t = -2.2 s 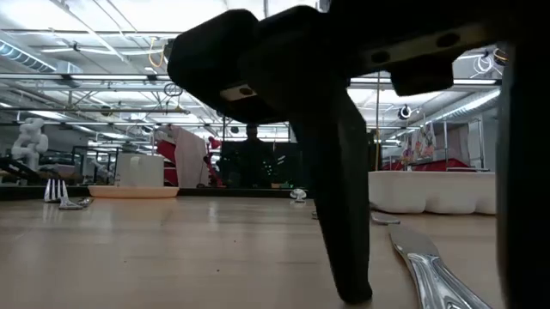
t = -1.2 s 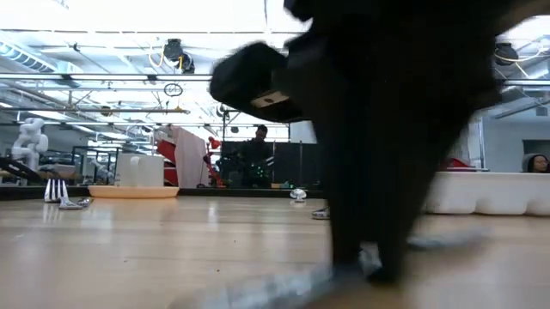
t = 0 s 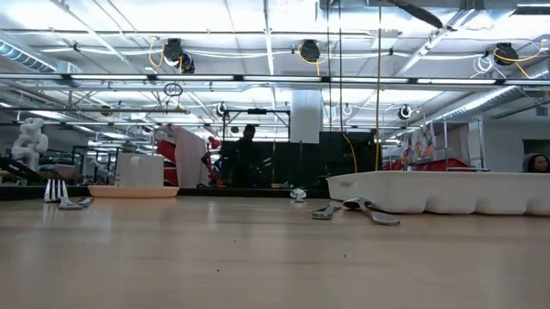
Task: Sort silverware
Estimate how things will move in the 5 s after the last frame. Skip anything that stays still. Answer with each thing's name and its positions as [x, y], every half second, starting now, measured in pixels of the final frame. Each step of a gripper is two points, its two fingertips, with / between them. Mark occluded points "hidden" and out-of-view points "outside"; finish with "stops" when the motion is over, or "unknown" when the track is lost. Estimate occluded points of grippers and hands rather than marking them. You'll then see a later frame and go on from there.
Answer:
silver table knife: [397, 3] [388, 48] [400, 132] [387, 170] hidden hidden hidden hidden hidden hidden hidden
robot's left gripper: outside outside outside outside outside outside outside [114, 75]/[130, 76] [105, 139]/[117, 145] [94, 143]/[102, 147] [60, 162]/[71, 165]
robot's right gripper: [385, 0]/[385, 0] [375, 46]/[375, 46] [404, 139]/[404, 139] [387, 175]/[387, 175] [389, 187]/[389, 187] [399, 187]/[378, 186] [336, 106]/[323, 103] [319, 44]/[314, 46] [362, 25]/[354, 30] outside/[371, 5] outside/[373, 2]

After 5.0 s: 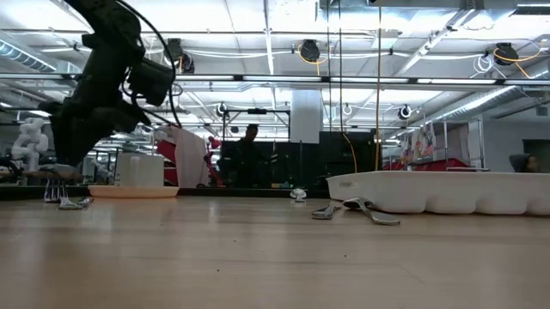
silver fork: [62, 197] [66, 196] [69, 196] [69, 196] [81, 197] [90, 198] [95, 199] [121, 198] [177, 168] [244, 123] [311, 80]
silver table knife: [83, 202] [84, 202] [85, 203] [85, 203] [84, 203] [83, 203] [87, 203] [96, 202] stops
robot's left gripper: [60, 162]/[71, 165] [56, 181]/[67, 183] [53, 181]/[64, 183] [49, 170]/[60, 174] [42, 183]/[55, 185] [45, 184]/[60, 185] [48, 189]/[57, 190] [65, 188]/[66, 188] [127, 147]/[127, 147] [208, 93]/[208, 93] [257, 87]/[257, 87]
robot's right gripper: outside/[373, 2] outside/[373, 2] outside/[373, 2] outside/[372, 2] outside/[373, 2] outside/[374, 3] outside/[374, 3] outside/[374, 3] outside/[373, 3] outside/[377, 3] outside

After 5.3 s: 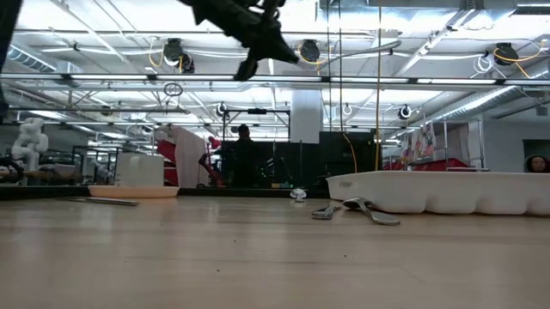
silver fork: [351, 54] [366, 70] [380, 85] [395, 100] [398, 108] [401, 116] [401, 131] [386, 170] [388, 172] [390, 174] [401, 171]
robot's left gripper: [295, 61]/[295, 61] [321, 64]/[321, 64] [333, 93]/[333, 93] [355, 87]/[355, 87] [372, 83]/[372, 83] [356, 87]/[356, 87] [365, 114]/[365, 114] [356, 148]/[356, 148] [369, 149]/[369, 149] [365, 156]/[365, 156] [375, 149]/[376, 149]

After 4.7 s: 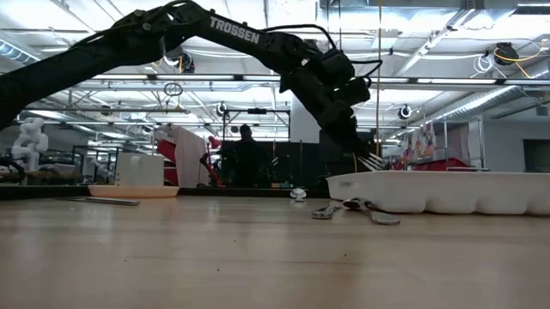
silver fork: [391, 174] [408, 168] [393, 180] hidden hidden hidden hidden hidden hidden hidden hidden
silver spoon: [370, 211] [370, 211] [370, 211] [370, 211] [370, 211] [370, 211] [370, 211] [370, 211] [370, 211] [376, 212] [327, 179]
robot's left gripper: [367, 154]/[367, 154] [381, 144]/[381, 144] [372, 151]/[372, 152] [375, 148]/[378, 151] [315, 52]/[318, 47] [184, 13]/[185, 1] [124, 17]/[130, 2] [123, 13]/outside [121, 8]/outside [127, 8]/outside [129, 8]/outside
robot's right gripper: outside outside outside outside outside outside [370, 63]/[361, 73] [381, 167]/[355, 165] [375, 205]/[349, 201] [384, 234]/[379, 233] [331, 184]/[330, 184]

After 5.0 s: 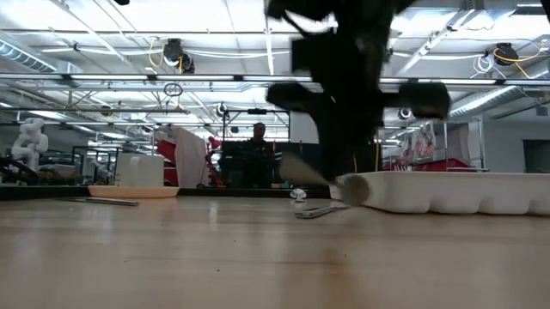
silver spoon: [327, 179] [290, 53] [249, 177] [230, 198] [238, 201] [245, 204] [247, 204] [247, 204] [247, 204] [236, 197] [287, 167]
robot's left gripper: [129, 8]/outside [130, 7]/outside [156, 1]/outside [163, 33]/[170, 28] [202, 103]/[200, 112] [100, 42]/[104, 35] [98, 27]/[95, 18] [103, 26]/[98, 19] [104, 26]/[98, 20] [108, 26]/[103, 21] [112, 25]/[106, 21]
robot's right gripper: [331, 184]/[330, 184] [296, 38]/[296, 38] outside [389, 38]/[383, 44] [349, 33]/[340, 50] [280, 98]/[293, 114] [231, 144]/[253, 163] [269, 158]/[295, 174] [255, 186]/[281, 201] [249, 225]/[261, 232] [266, 201]/[266, 201]

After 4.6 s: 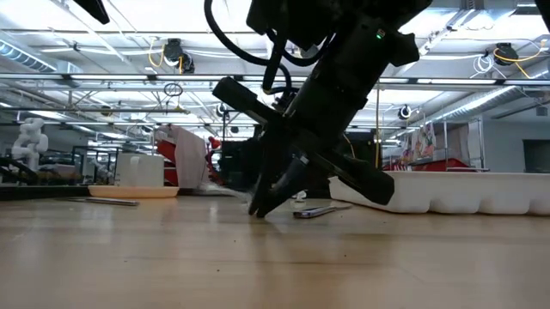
silver spoon: [234, 195] [301, 161] [368, 126] [426, 95] [449, 78] [471, 60] [481, 48] [438, 55] [395, 61] [388, 62] [384, 63]
robot's left gripper: [108, 26]/[103, 21] [112, 24]/[106, 21] [116, 23]/[110, 20] [119, 22]/[114, 19] outside [341, 12]/outside outside [428, 28]/outside [413, 20]/outside [368, 62]/[369, 47] [387, 51]/[388, 42]
robot's right gripper: [256, 230]/[258, 231] [271, 170]/[271, 170] [487, 76]/[487, 76] [489, 77]/[489, 77] [548, 49]/[548, 49] outside outside outside [464, 21]/[464, 21] [463, 26]/[463, 26] [458, 29]/[458, 29]

